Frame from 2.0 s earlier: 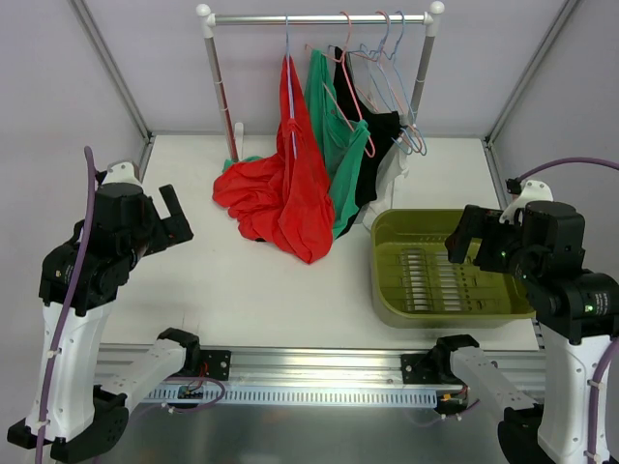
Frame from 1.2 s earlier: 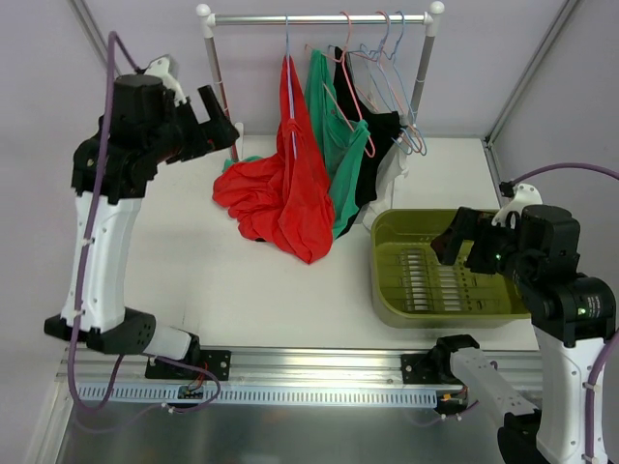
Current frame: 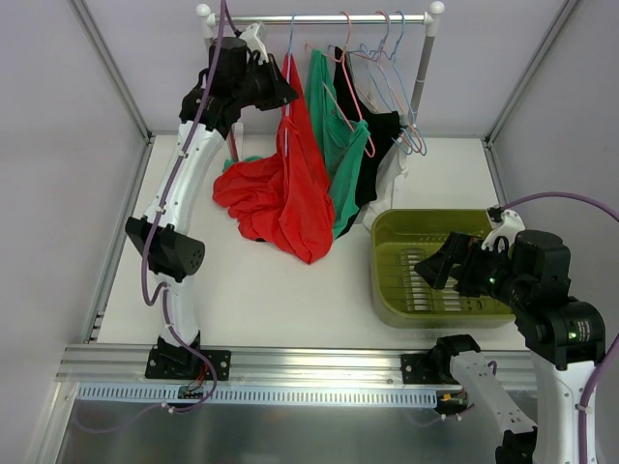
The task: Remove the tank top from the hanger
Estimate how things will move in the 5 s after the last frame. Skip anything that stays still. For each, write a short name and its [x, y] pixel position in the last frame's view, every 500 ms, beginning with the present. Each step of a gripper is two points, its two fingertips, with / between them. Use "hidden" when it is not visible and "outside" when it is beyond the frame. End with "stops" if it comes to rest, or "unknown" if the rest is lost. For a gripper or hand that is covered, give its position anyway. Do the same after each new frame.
red tank top: [284, 183] [278, 177] [257, 193] [243, 228] [257, 250] [257, 252] [257, 252] [264, 245] [261, 247] [271, 246] [271, 262]
light blue wire hanger: [288, 89] [261, 92] [217, 156] [215, 197] [241, 239] [241, 247] [242, 248] [251, 245] [225, 150] [217, 79] [190, 119]
robot's left gripper: [299, 92]/[299, 92] [272, 101]/[272, 101] [223, 184]/[223, 184] [213, 244]/[213, 244] [238, 266]/[238, 266] [239, 273]/[239, 273] [239, 273]/[239, 273] [241, 275]/[241, 275] [230, 185]/[230, 185] [232, 123]/[232, 123] [210, 167]/[210, 167]
robot's right gripper: [417, 266]/[449, 271] [416, 267]/[448, 271] [402, 266]/[429, 258] [371, 225]/[386, 206] [312, 229]/[334, 208] [285, 220]/[303, 206] [292, 198]/[292, 198] [332, 171]/[332, 171] [326, 236]/[326, 236] [352, 271]/[352, 271] [320, 304]/[340, 293]

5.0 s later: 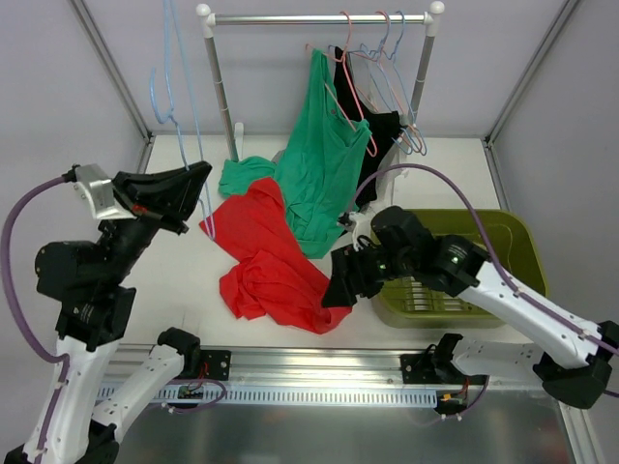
red tank top: [270, 261] [279, 273] [279, 272] [279, 272] [279, 272] [279, 272] [278, 268] [259, 228] [363, 190] [461, 221] [428, 269]
light blue wire hanger: [186, 114] [253, 160] [272, 117] [273, 76] [273, 80] [274, 84] stops
robot's left gripper: [209, 162]/[209, 162] [263, 195]/[263, 195] [281, 105]/[281, 105] [286, 84]/[286, 84] [280, 99]/[287, 95] [198, 145]/[223, 128] [158, 208]/[194, 196] [143, 222]/[183, 212] [146, 222]/[187, 214] [143, 211]/[183, 204] [158, 206]/[199, 201]
robot's right gripper: [324, 303]/[340, 294] [325, 279]/[353, 268] [337, 277]/[365, 265] [340, 281]/[368, 271] [325, 282]/[354, 270] [282, 278]/[311, 260] [284, 294]/[286, 292] [267, 257]/[268, 257] [403, 125]/[403, 125] [467, 199]/[467, 199] [439, 240]/[455, 242]

